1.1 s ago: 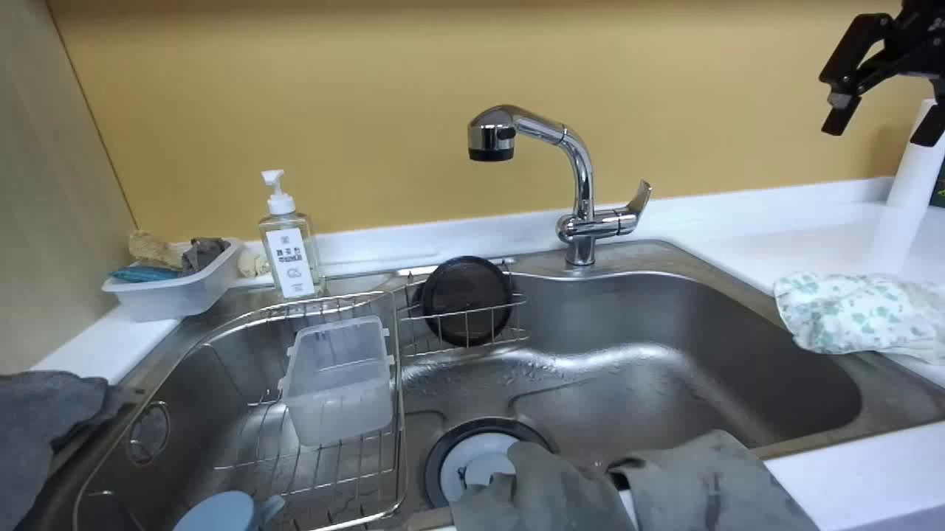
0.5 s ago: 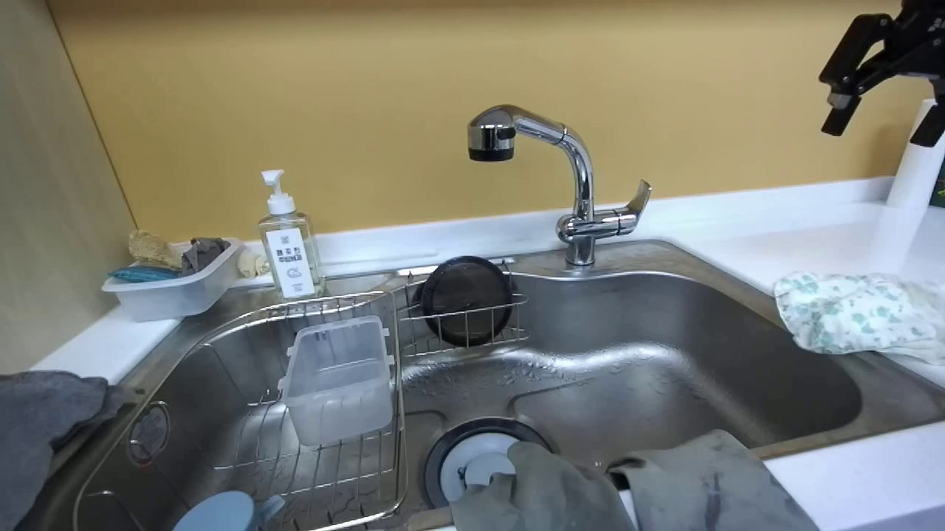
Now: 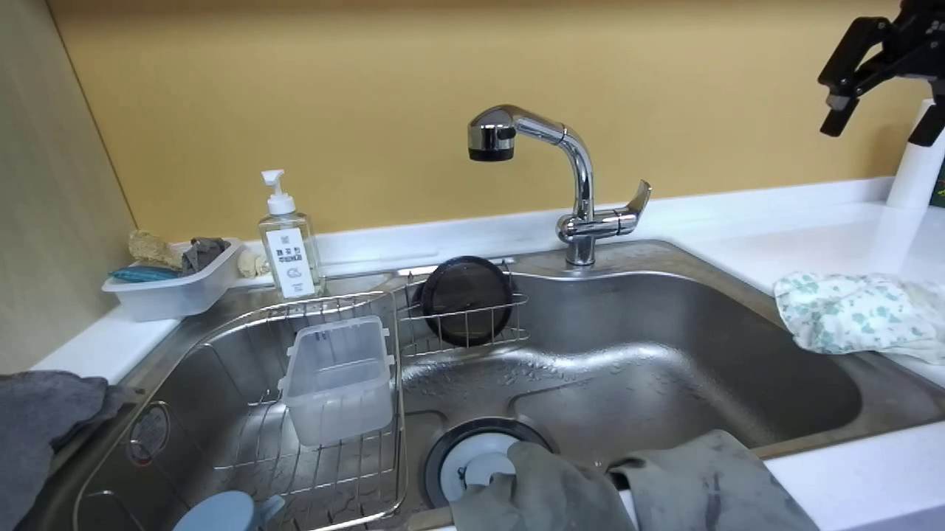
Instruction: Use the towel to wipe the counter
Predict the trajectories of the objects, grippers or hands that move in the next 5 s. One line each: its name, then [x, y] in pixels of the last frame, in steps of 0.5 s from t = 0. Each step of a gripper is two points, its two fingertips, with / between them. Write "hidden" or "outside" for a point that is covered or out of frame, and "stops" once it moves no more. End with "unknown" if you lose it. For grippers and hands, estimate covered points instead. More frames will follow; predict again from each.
white towel with green pattern: [867, 314] [867, 314] [867, 314] [867, 315] [863, 313] [854, 305] [862, 307] [871, 309] [889, 338] [891, 353] [831, 333]
gripper: [913, 144]/[830, 135] [916, 187]/[834, 186] [944, 251]/[857, 252] [908, 300]/[854, 299] [874, 312]/[865, 311] [837, 297]/[835, 297] [750, 274]/[748, 274] [811, 281]/[809, 280] [934, 340]/[931, 339] [940, 354]/[937, 354] [796, 315]/[793, 315]

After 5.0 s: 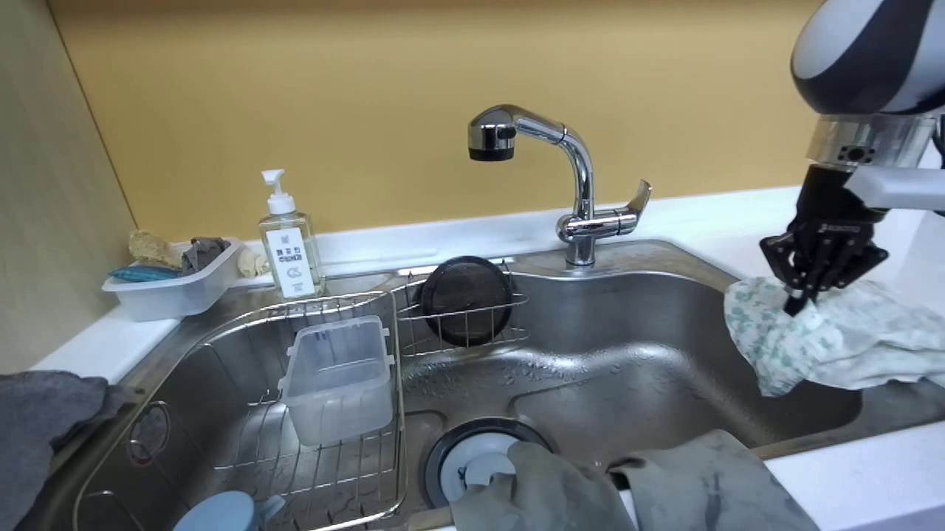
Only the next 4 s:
white towel with green pattern: [831, 333] [821, 311] [857, 302] [902, 323] [916, 352] [876, 334] [836, 301] [827, 285] [815, 294]
gripper: [796, 315]/[793, 315] [745, 275]/[743, 274] [839, 284]/[837, 284] outside outside [900, 325]/[897, 325] [810, 268]/[809, 268] [833, 241]/[814, 240] [909, 190]/[843, 188]

